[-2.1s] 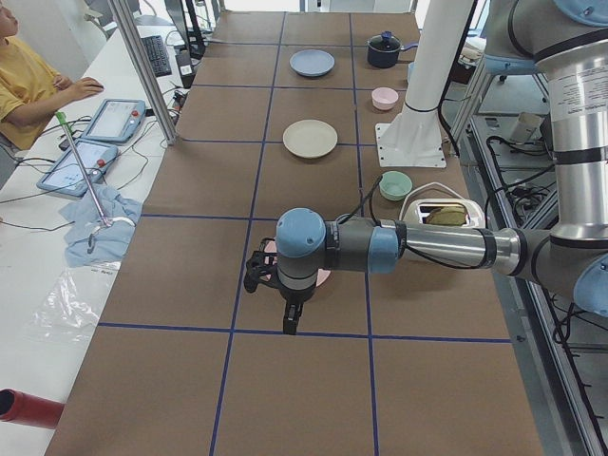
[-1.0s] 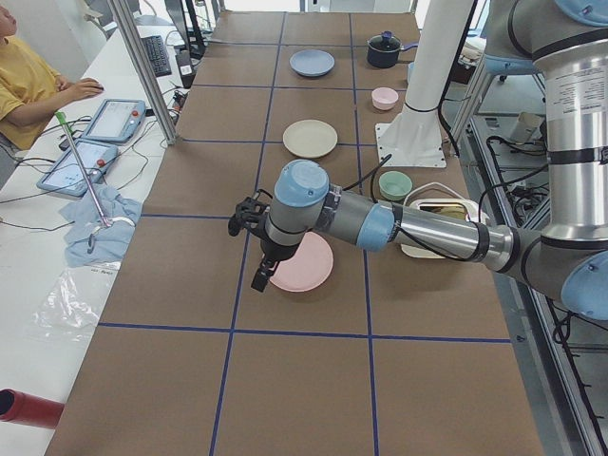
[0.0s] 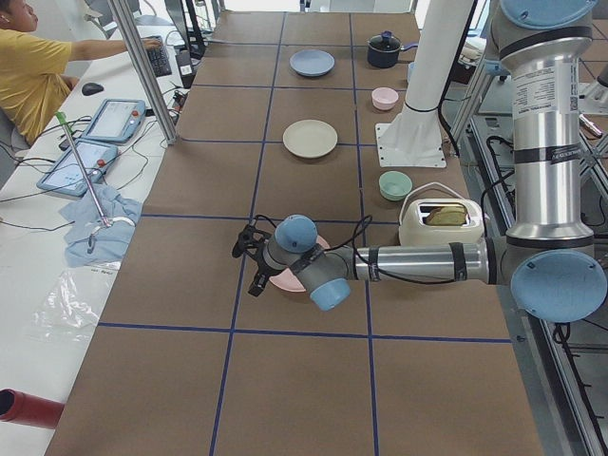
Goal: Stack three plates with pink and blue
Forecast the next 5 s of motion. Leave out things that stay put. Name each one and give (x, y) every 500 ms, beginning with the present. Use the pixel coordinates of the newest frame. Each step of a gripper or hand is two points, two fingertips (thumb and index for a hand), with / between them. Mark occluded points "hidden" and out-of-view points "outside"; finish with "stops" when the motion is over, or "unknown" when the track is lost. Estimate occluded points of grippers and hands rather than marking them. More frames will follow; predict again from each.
pink plate: (297, 260) (297, 260) (297, 260) (298, 242) (298, 223) (297, 195) (294, 145) (304, 140) (310, 137) hidden hidden
hand on the right: (152, 43)/(161, 42) (127, 47)/(135, 46) (101, 51)/(109, 51) (93, 59)/(100, 60) (84, 66)/(92, 69) (63, 65)/(68, 67) (14, 40)/(9, 36) (17, 42)/(11, 38) (27, 50)/(23, 47) (51, 66)/(55, 67) (65, 76)/(72, 78)
hand on the left: (72, 82)/(72, 89) outside outside outside outside outside (10, 44)/(5, 38) (11, 45)/(6, 39) (21, 50)/(19, 47) (48, 63)/(52, 66) (63, 69)/(69, 76)
robot's left gripper: (252, 287)/(266, 260) (275, 294)/(281, 269) (285, 295)/(289, 276) (290, 290)/(291, 284) (292, 267)/(292, 266) (289, 213)/(290, 212) (295, 164)/(295, 163) (306, 148)/(306, 148) (313, 150)/(313, 147) (299, 158)/(303, 139) (273, 190)/(287, 171)
robot's right gripper: (308, 10)/(303, 6) (310, 10)/(304, 6) (310, 10)/(304, 6) (310, 10)/(305, 6) (310, 10)/(305, 6) (311, 11)/(305, 7) (311, 11)/(306, 7) (311, 11)/(306, 7) (311, 11)/(306, 7) (310, 14)/(306, 8) (312, 36)/(310, 29)

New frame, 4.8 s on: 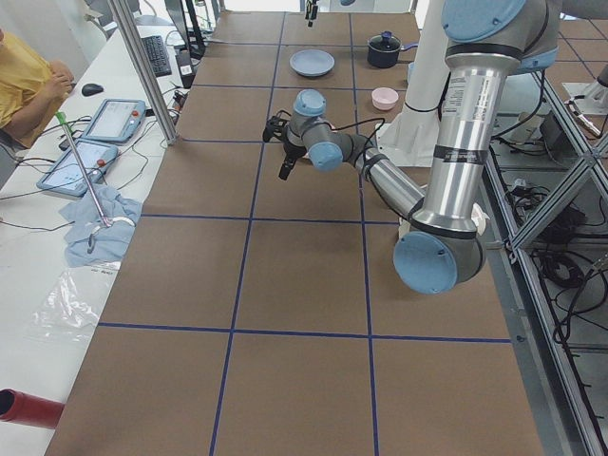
blue plate: (312, 63) (312, 63) (312, 63) (306, 64) (299, 66) (292, 69) (291, 91) (303, 115) (308, 126) (309, 130) (310, 134)
hand on the right: (67, 77)/(74, 80) (61, 74)/(68, 76) (56, 70)/(62, 71) (54, 69)/(60, 70) stops
hand on the left: (65, 71)/(73, 78) (60, 66)/(63, 72) (55, 61)/(52, 65) (54, 60)/(50, 63) stops
robot's left gripper: (285, 177)/(294, 157) (264, 207)/(280, 189) (264, 212)/(280, 193) (264, 212)/(280, 194) (264, 213)/(280, 194) (264, 218)/(280, 199) (260, 223)/(277, 203) (260, 224)/(276, 204) (260, 224)/(277, 204) (264, 228)/(280, 207) (267, 265)/(280, 240)
robot's right gripper: (311, 27)/(308, 20) (315, 48)/(312, 40) (316, 55)/(314, 49) (316, 55)/(315, 53) (311, 52)/(311, 52) (294, 52)/(294, 52) (294, 78)/(294, 78) (306, 103)/(306, 103) (310, 111)/(311, 110) (303, 104)/(304, 96) (284, 70)/(283, 61)

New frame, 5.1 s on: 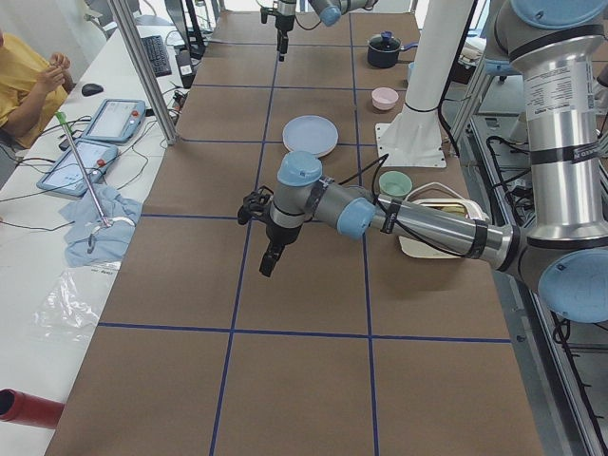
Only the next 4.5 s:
robot's left gripper: (266, 273)/(280, 248) (279, 312)/(294, 282) (291, 319)/(303, 288) (286, 331)/(298, 298) (285, 334)/(297, 301) stops
robot's right gripper: (282, 63)/(281, 53) (287, 31)/(283, 23) (309, 14)/(305, 6) (317, 7)/outside stops

